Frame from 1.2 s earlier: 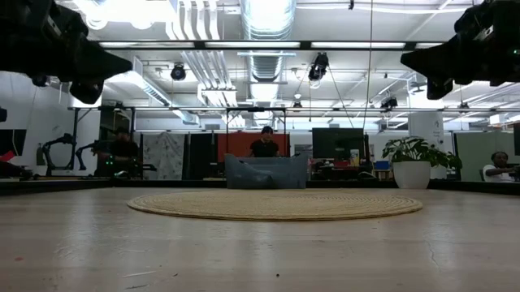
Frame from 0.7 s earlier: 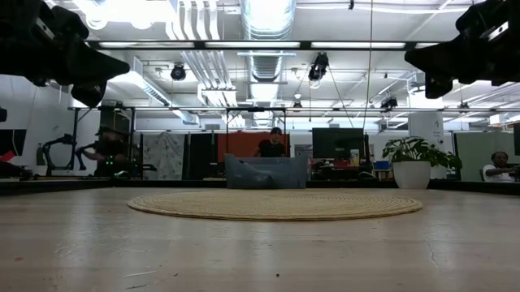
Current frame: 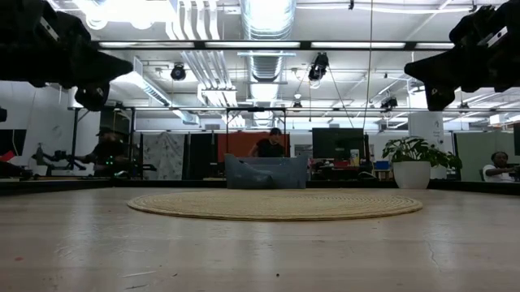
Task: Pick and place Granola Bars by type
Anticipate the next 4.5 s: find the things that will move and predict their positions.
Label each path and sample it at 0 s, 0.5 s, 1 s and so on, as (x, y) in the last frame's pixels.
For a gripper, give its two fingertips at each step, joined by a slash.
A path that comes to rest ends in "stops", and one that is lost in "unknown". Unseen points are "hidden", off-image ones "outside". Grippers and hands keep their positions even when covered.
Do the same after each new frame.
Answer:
robot's left gripper: (132, 80)/(132, 80) (113, 66)/(113, 66) (119, 68)/(119, 68) stops

